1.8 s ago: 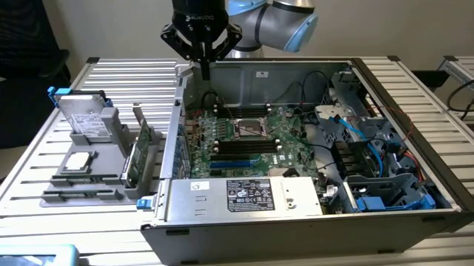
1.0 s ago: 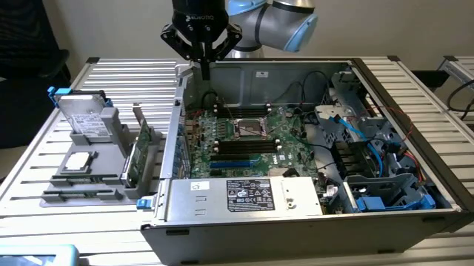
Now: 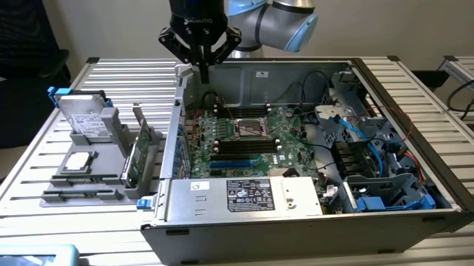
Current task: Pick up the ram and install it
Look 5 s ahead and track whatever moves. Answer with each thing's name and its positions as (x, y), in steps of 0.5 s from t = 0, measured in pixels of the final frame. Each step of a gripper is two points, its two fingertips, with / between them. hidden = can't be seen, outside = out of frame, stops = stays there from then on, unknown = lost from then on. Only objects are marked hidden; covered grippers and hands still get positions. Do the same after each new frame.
gripper: (205, 81)/(205, 81) (202, 83)/(202, 83) (197, 85)/(197, 85) (188, 85)/(188, 85) (177, 86)/(177, 86) (164, 88)/(164, 88) (151, 93)/(151, 93) (140, 99)/(139, 99) (131, 108)/(131, 108) (123, 117)/(123, 117) (114, 124)/(114, 124)

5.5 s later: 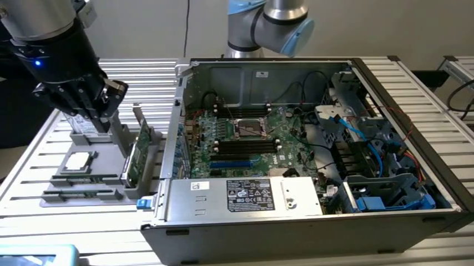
gripper: (105, 129)/(105, 129) (97, 133)/(96, 133) (87, 136)/(87, 136) (75, 139)/(75, 139) (68, 142)/(68, 142) stops

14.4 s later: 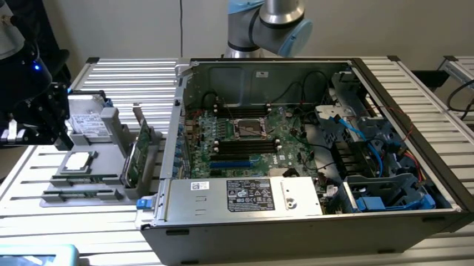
gripper: (66, 148)/(66, 148) (68, 144)/(64, 153) (69, 145)/(62, 157) (69, 148)/(63, 161) (72, 152)/(65, 164) (72, 156)/(66, 168) (73, 160)/(67, 172) (75, 164)/(69, 176) (76, 168)/(71, 180) (78, 172)/(72, 185) (80, 175)/(74, 188)

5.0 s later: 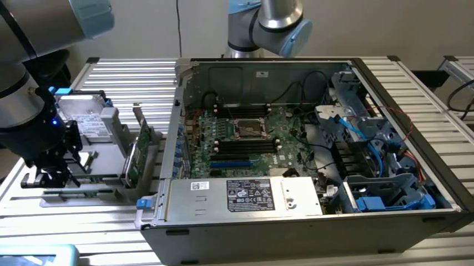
green RAM stick: (81, 195) (81, 195) (81, 195) (81, 195) (81, 195) (81, 195) (81, 194) (81, 194) (81, 194) (76, 189) (71, 183)
gripper: (80, 175)/(74, 188) (82, 178)/(77, 191) (84, 181)/(79, 193) (86, 183)/(81, 195) (88, 185)/(83, 198) (88, 187)/(84, 199) (89, 188)/(85, 200) (89, 189)/(85, 200) (87, 193)/(86, 195) (82, 188)/(81, 189) (76, 181)/(76, 183)

